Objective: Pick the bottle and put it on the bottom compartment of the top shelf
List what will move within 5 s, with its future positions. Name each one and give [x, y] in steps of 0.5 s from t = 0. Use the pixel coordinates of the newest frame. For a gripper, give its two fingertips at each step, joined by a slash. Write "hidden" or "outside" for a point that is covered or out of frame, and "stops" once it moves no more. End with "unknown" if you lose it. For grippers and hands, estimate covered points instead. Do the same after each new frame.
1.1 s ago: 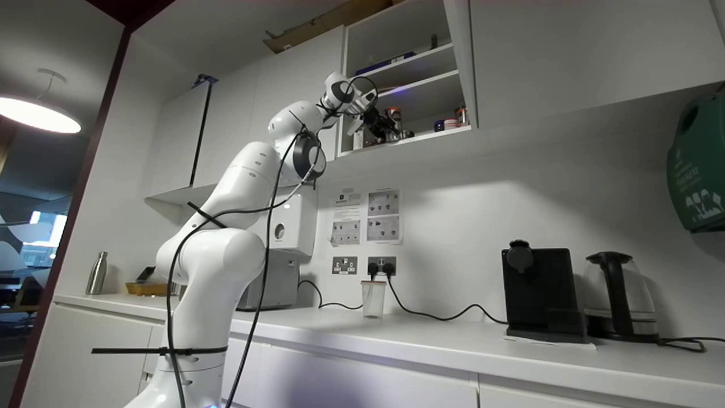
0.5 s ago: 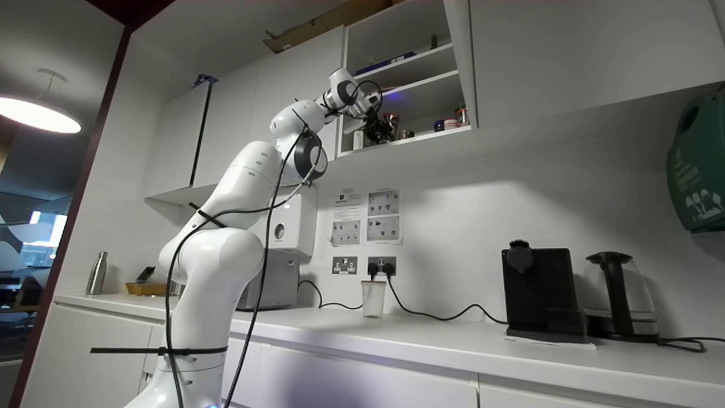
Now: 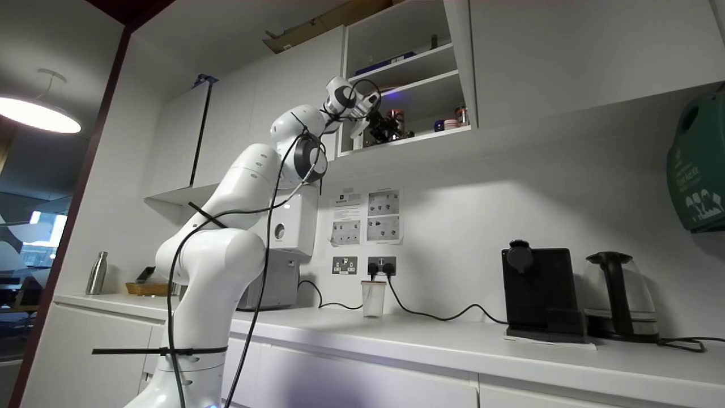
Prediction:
gripper: [402, 137]/[393, 144] [404, 131]/[396, 140] [401, 141]/[392, 148] [400, 141]/[390, 148] [400, 141]/[388, 148] [400, 133]/[389, 141] [399, 129]/[389, 138] [398, 131]/[388, 140] [388, 125]/[378, 133] [384, 127]/[374, 139] [374, 132]/[365, 145]

